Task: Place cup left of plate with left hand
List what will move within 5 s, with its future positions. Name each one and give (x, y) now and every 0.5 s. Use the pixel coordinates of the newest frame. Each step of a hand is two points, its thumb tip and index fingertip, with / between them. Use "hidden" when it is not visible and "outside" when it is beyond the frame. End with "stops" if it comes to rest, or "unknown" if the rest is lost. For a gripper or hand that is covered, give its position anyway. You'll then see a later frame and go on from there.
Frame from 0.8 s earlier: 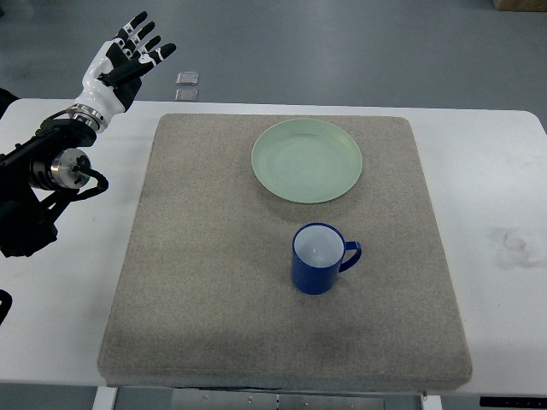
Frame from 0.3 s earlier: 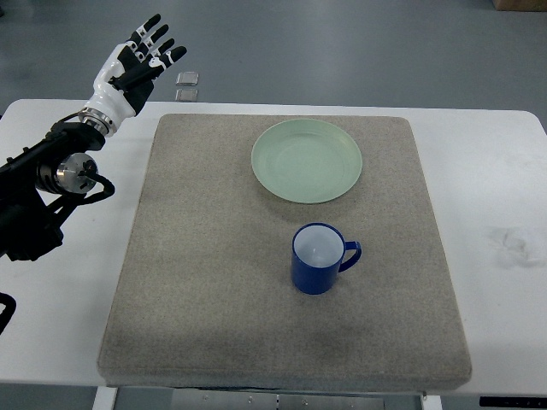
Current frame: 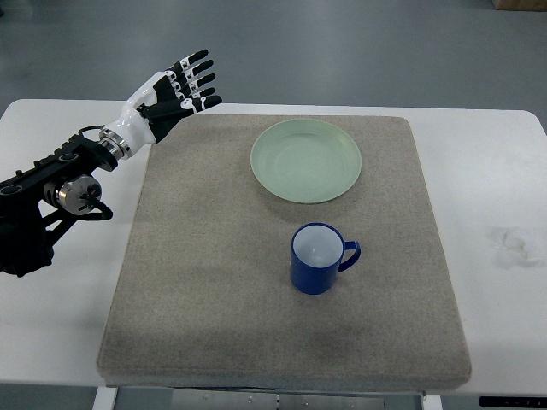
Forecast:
blue mug: (320, 259) (320, 259) (320, 259) (320, 259) (320, 259) (320, 259) (320, 259) (319, 260) (318, 261) (308, 230) (289, 185)
black and white robot hand: (220, 99)/(206, 52) (238, 176)/(253, 115) (253, 229)/(284, 163) (270, 253)/(304, 187) (288, 276)/(325, 211) (299, 278)/(335, 212) (307, 279)/(343, 216) (311, 280)/(345, 228) (316, 279)/(346, 238) (309, 246)/(334, 205) (293, 199)/(311, 155)

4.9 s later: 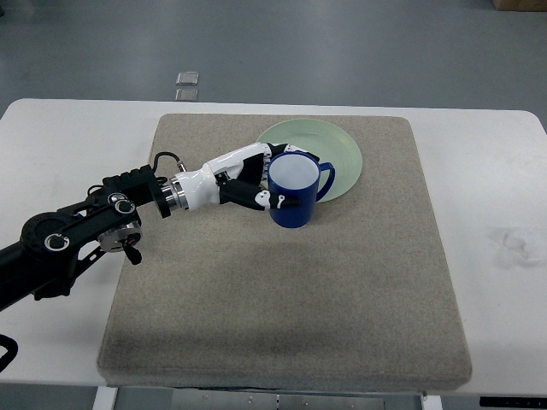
blue mug: (296, 189) (257, 167) (218, 145) (198, 138) (190, 140) stops
black and white robot hand: (299, 203)/(319, 159) (265, 178)/(274, 136) (231, 152)/(230, 113) (213, 143)/(207, 105) (206, 144)/(198, 107) (209, 142)/(197, 96) (214, 138)/(197, 82) (192, 104)/(167, 42) (156, 17)/(128, 0) (165, 26)/(132, 0) (166, 29)/(134, 0)

